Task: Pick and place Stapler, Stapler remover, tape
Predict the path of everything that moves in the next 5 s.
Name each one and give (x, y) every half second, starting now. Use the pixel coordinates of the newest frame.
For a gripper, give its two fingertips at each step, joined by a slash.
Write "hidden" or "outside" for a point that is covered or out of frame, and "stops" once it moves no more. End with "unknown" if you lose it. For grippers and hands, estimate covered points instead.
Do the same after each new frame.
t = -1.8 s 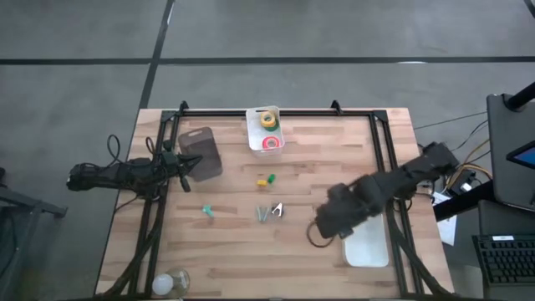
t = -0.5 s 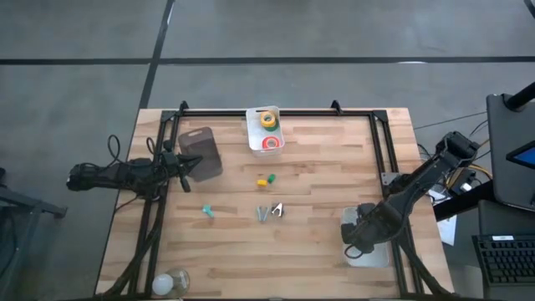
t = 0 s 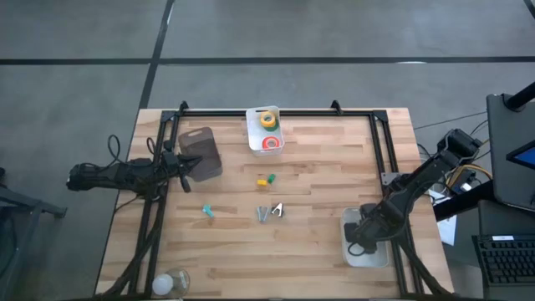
right gripper: (361, 236)/(370, 238) (358, 234)/(373, 239) (344, 217)/(359, 224) (301, 191)/(307, 186) (278, 177)/(291, 181) (266, 171)/(279, 177) (265, 174)/(278, 181) (267, 176)/(275, 180) (268, 175)/(273, 178) (272, 175)/(277, 177) (298, 195)/(302, 198)

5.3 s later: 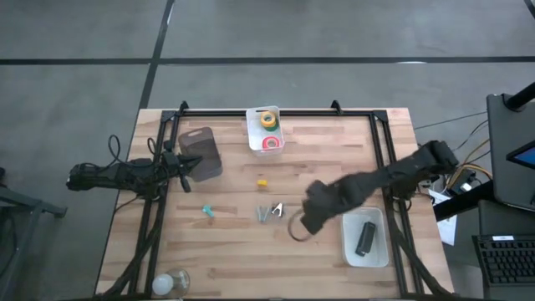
right gripper: (313, 207)/(318, 211) (347, 225)/(349, 230) (353, 226)/(356, 232) (352, 224)/(358, 233) (332, 209)/(338, 219) (283, 180)/(288, 189) (267, 175)/(269, 185) (262, 177)/(262, 187) (262, 179)/(262, 184) (263, 176)/(263, 181) (272, 178)/(273, 183)

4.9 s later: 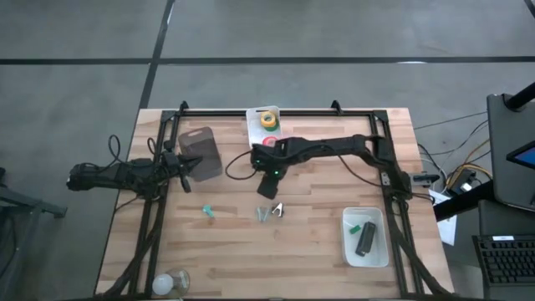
right gripper: (265, 173)/(266, 178) (301, 198)/(304, 200) (337, 222)/(342, 222) (343, 229)/(350, 228) (342, 231)/(352, 230) (330, 216)/(340, 213) (289, 210)/(298, 205) (271, 212)/(283, 209) (271, 211)/(282, 208) (272, 209)/(281, 208) (271, 208)/(276, 206)

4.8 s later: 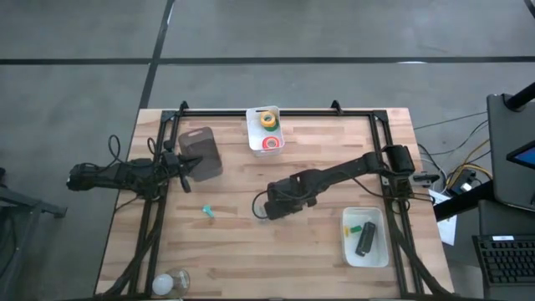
black and silver staple remover: hidden (266, 207) (258, 199) (233, 165) (221, 144) (220, 141) (219, 143) (218, 139) (216, 138) stops
left gripper: (203, 156)/(203, 158) (201, 151)/(201, 153) (198, 148)/(198, 150) (193, 149)/(193, 152) (193, 148)/(193, 151) (202, 149)/(202, 152) (213, 151)/(213, 154) (212, 148)/(212, 152) (208, 143)/(209, 148) stops
right gripper: (273, 208)/(280, 207) (267, 207)/(271, 205) (261, 200)/(262, 196) (238, 168)/(238, 165) (227, 149)/(227, 146) (225, 146)/(225, 144) (224, 148)/(224, 145) (223, 143)/(223, 141) (221, 142)/(221, 140) (220, 145)/(220, 142) (219, 146)/(219, 143)

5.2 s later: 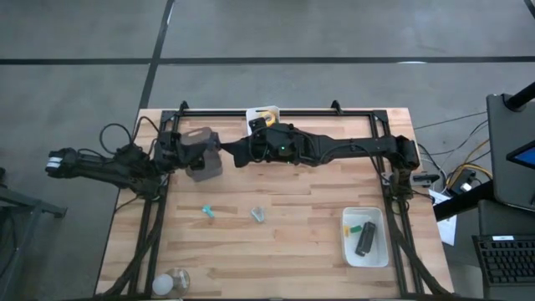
black and silver staple remover: (214, 142) (208, 137) (199, 134) (189, 141) (192, 153) (200, 166) stops
left gripper: (210, 143)/(210, 145) (205, 139)/(205, 141) (197, 137)/(197, 139) (190, 144)/(192, 146) (193, 151)/(193, 157) (197, 158)/(195, 168) (200, 148)/(199, 154) (201, 141)/(202, 144) (201, 142)/(202, 145) (201, 143)/(202, 145) (197, 145)/(199, 148)
right gripper: (219, 147)/(219, 144) (219, 147)/(219, 144) (221, 151)/(221, 149) (231, 162)/(232, 158) (239, 170)/(241, 167) (246, 177)/(249, 175) (251, 193)/(257, 194) (253, 207)/(263, 208) (254, 212)/(264, 210) (255, 212)/(260, 209) (238, 197)/(241, 194)

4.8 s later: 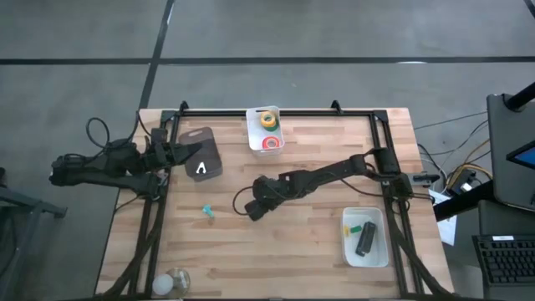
teal staple remover: hidden (212, 176) (205, 162) (203, 156) (203, 155) (204, 154) (204, 151) (204, 147) (197, 149) (198, 156) (201, 156)
left gripper: (201, 143)/(202, 145) (192, 147)/(195, 151) (182, 139)/(191, 151) (182, 136)/(195, 151) (188, 140)/(198, 154) (195, 146)/(199, 153) (200, 146)/(201, 149) (201, 143)/(201, 146) (195, 146)/(196, 149) (196, 153)/(196, 156) (198, 152)/(196, 158)
right gripper: (251, 210)/(255, 207) (222, 181)/(225, 178) (209, 160)/(210, 157) (206, 154)/(207, 152) (207, 153)/(208, 150) (207, 153)/(208, 150) (209, 155)/(212, 149) (212, 160)/(219, 151) (215, 168)/(222, 159) (216, 171)/(223, 163) (217, 178)/(224, 170)

